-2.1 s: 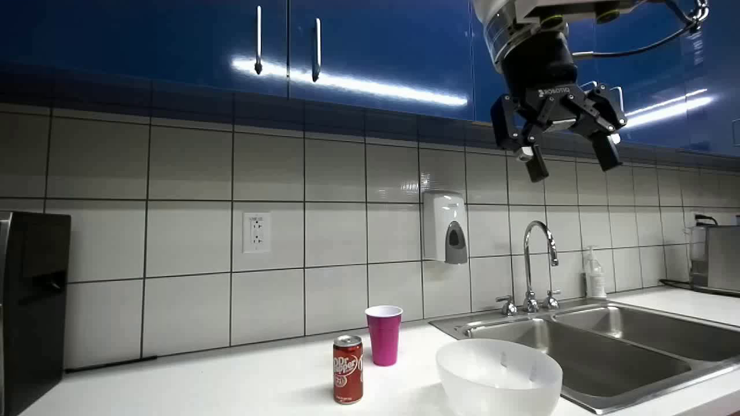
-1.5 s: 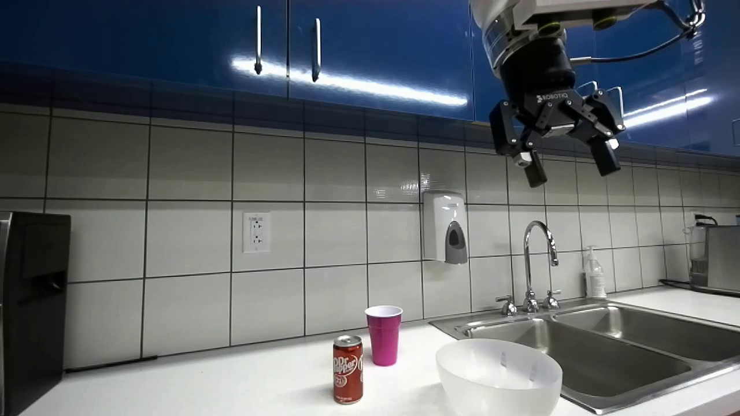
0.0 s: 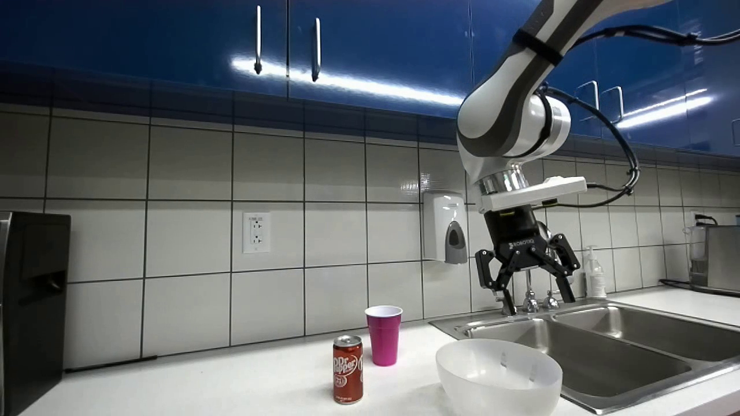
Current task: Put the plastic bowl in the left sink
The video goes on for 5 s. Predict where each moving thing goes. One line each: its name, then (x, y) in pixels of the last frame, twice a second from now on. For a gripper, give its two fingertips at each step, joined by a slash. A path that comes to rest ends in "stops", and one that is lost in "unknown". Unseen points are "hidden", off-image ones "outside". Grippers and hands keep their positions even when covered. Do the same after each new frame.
gripper: (566, 302)/(514, 314) (541, 320)/(494, 331) (542, 329)/(498, 342) (544, 340)/(501, 352) (545, 346)/(503, 358) (547, 352)/(505, 364) (551, 355)/(510, 367) (552, 353)/(510, 365) (549, 354)/(508, 365) (544, 353)/(504, 362) (536, 361)/(512, 366)

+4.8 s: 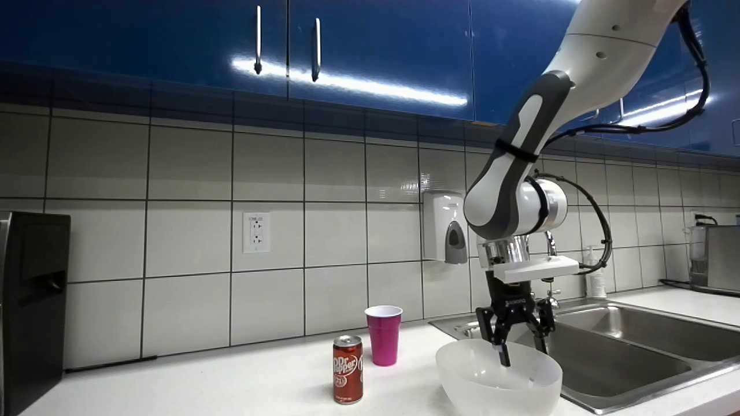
translucent white plastic bowl: (499, 379) (481, 376) (475, 373) (471, 367) (471, 358) (484, 344) (497, 330) (514, 320) (529, 319) (539, 322) (548, 325)
gripper: (541, 357)/(507, 364) (529, 364)/(519, 366) (521, 360)/(519, 361) (515, 350)/(513, 351) (509, 334)/(506, 335) (516, 321)/(514, 321) (539, 313)/(536, 313) (561, 307)/(558, 307) (575, 308)/(572, 308) (584, 314)/(581, 314) (593, 315)/(590, 315)

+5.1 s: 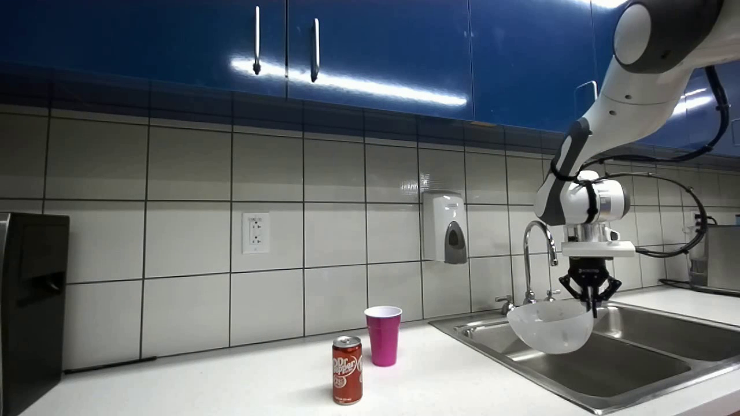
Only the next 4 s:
translucent white plastic bowl: (550, 326) (555, 344) (557, 365) (557, 373) stops
gripper: (594, 317)/(592, 317) (599, 338)/(597, 338) (603, 358)/(600, 358) (603, 367)/(600, 367) (606, 367)/(592, 366) (607, 353)/(571, 350) (607, 330)/(566, 327) (608, 318)/(564, 317) (595, 319)/(549, 321)

